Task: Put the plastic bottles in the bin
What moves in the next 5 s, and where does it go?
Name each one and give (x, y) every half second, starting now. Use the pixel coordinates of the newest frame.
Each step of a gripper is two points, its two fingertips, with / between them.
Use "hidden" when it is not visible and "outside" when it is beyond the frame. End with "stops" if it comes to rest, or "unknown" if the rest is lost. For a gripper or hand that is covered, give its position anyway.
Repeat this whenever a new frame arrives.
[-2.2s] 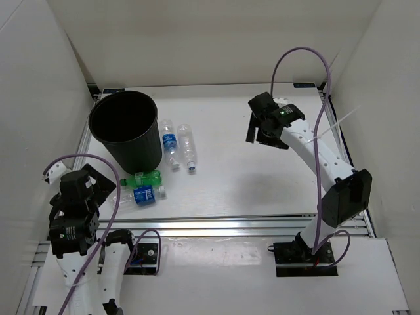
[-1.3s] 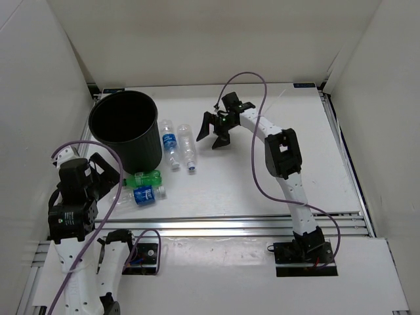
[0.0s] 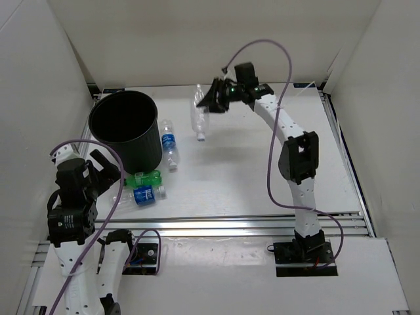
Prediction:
clear unlabeled bottle: (199, 112) (150, 92) (128, 115) (119, 126) (113, 131) (113, 138) (112, 137) (106, 135) stops
slim bottle with light blue label: (169, 144) (169, 144) (169, 144) (169, 144) (169, 144) (166, 145) (163, 147) (165, 147) (164, 147) (163, 149) (178, 122)
robot's left gripper: (92, 182)/(115, 166) (92, 165)/(117, 150) (91, 162)/(117, 148) (102, 179)/(123, 162) (113, 180)/(132, 160) (107, 183)/(125, 162) (103, 189)/(119, 166) (102, 190)/(119, 168) (101, 185)/(120, 164) stops
robot's right gripper: (196, 107)/(201, 112) (133, 80)/(140, 79) (179, 46)/(199, 51) (206, 109)/(217, 122) (190, 129)/(199, 142) (168, 139)/(176, 149) (180, 149)/(182, 152) (175, 135)/(184, 147) (160, 143)/(171, 154) (161, 149)/(165, 155) (180, 140)/(185, 146)

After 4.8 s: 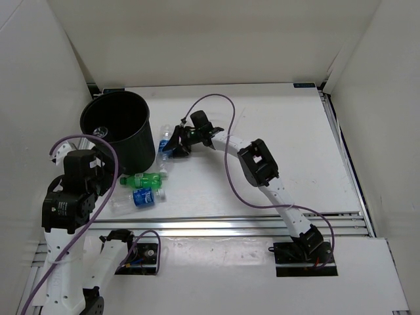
clear unlabeled bottle: (106, 136) (105, 139) (105, 139) hidden hidden hidden hidden hidden (110, 121) stops
slim bottle with light blue label: (165, 150) (194, 86) (115, 98) (129, 122) (133, 124) stops
wide bottle with dark blue label: (137, 199) (137, 196) (137, 197) (137, 196) (138, 197) (138, 201) (121, 185) (83, 129) (108, 132) (120, 135) (120, 136)
robot's left gripper: (100, 185)/(119, 165) (103, 191)/(120, 170) (111, 198)/(130, 180) (113, 190)/(132, 174) (135, 209)/(142, 186) (138, 211)/(141, 190) (123, 193)/(124, 174) (70, 139)/(79, 117) (64, 97)/(85, 73) (121, 183)/(126, 163) (137, 197)/(137, 176)
robot's right gripper: (164, 150)/(169, 156) (193, 95)/(198, 100) (110, 108)/(120, 100) (170, 22)/(200, 10) (188, 76)/(220, 64) (206, 96)/(237, 80) (211, 97)/(242, 82) (204, 105)/(234, 88) (221, 105)/(253, 88) (225, 112)/(256, 96) (209, 119)/(237, 101)

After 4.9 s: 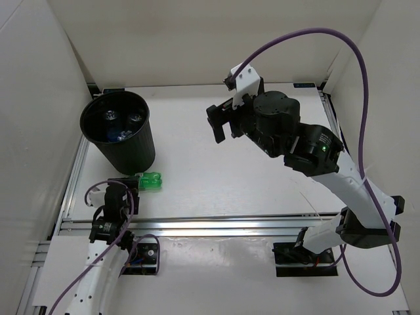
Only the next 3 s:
green bottle: (142, 180) (142, 181) (141, 180) (133, 170) (116, 128) (121, 120) (120, 127)
robot's left gripper: (137, 197)/(137, 176) (141, 198)/(141, 178) (143, 190)/(144, 175) (136, 182)/(136, 165) (101, 119)/(103, 98) (86, 130)/(97, 103) (78, 188)/(93, 163)
robot's right gripper: (209, 118)/(238, 100) (208, 122)/(235, 103) (207, 123)/(234, 104) (202, 126)/(228, 106) (189, 126)/(214, 107) (209, 105)/(239, 92) (252, 96)/(282, 96)

